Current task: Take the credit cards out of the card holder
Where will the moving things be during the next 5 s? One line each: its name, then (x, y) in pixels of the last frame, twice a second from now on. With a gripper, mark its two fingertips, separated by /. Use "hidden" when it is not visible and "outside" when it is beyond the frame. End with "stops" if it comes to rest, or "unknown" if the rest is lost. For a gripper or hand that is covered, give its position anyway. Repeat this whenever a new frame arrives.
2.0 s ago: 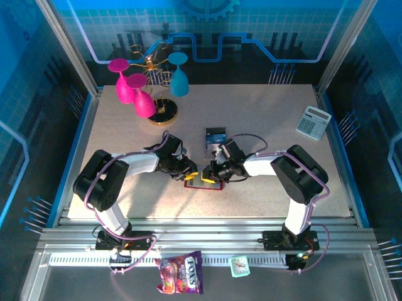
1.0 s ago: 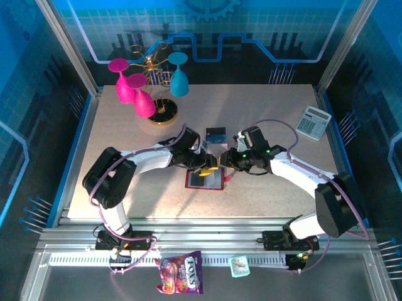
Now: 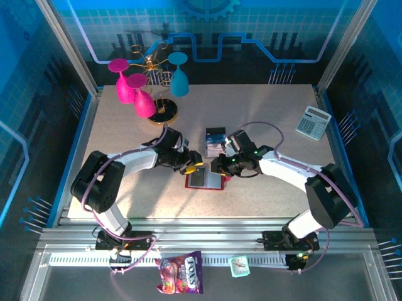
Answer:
robot's left gripper: (196, 169)/(203, 164) (195, 171)/(199, 168) (192, 176)/(194, 174) (191, 177)/(193, 175) (191, 177)/(193, 176) (190, 178)/(192, 176) (189, 178)/(190, 177) (189, 179)/(190, 179) (189, 179)/(190, 179) (191, 173)/(192, 172) (196, 179)/(197, 178)
robot's right gripper: (211, 170)/(216, 172) (203, 173)/(207, 174) (200, 176)/(203, 177) (200, 178)/(204, 179) (201, 178)/(206, 179) (202, 179)/(207, 180) (200, 174)/(205, 175) (200, 176)/(204, 177) (202, 176)/(207, 177) (202, 176)/(207, 178) (204, 173)/(209, 175)

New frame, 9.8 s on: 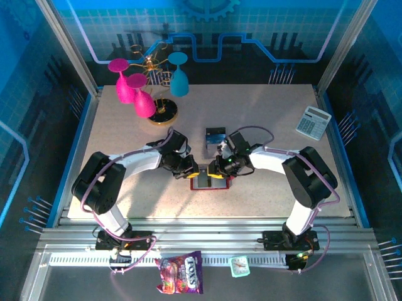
black credit card: (204, 178) (205, 177) (205, 177) (205, 177) (208, 177) (214, 172) (216, 153) (215, 130) (215, 126) (216, 130) (216, 132)
robot's left gripper: (197, 174)/(198, 174) (196, 179)/(197, 178) (196, 179)/(197, 178) (196, 179)/(197, 178) (196, 178)/(197, 178) (193, 178)/(194, 177) (191, 174)/(193, 173) (178, 171)/(181, 170) (167, 174)/(170, 172) stops
robot's right gripper: (208, 174)/(212, 175) (208, 176)/(211, 177) (210, 178)/(214, 180) (209, 178)/(211, 179) (214, 176)/(215, 177) (219, 174)/(219, 174) (221, 152)/(221, 152) (221, 129)/(222, 129) (218, 121)/(218, 120) (220, 127)/(220, 127) (221, 128)/(221, 125)

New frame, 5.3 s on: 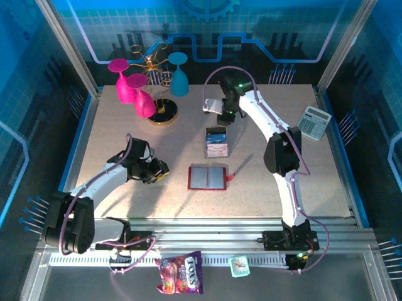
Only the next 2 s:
robot's left gripper: (164, 175)/(168, 172) (145, 171)/(158, 161) (124, 160)/(144, 150) (119, 149)/(140, 144) (128, 140)/(149, 138)
robot's right gripper: (220, 123)/(221, 117) (229, 128)/(239, 113) (250, 142)/(270, 135) (258, 144)/(279, 140) (259, 143)/(280, 140)

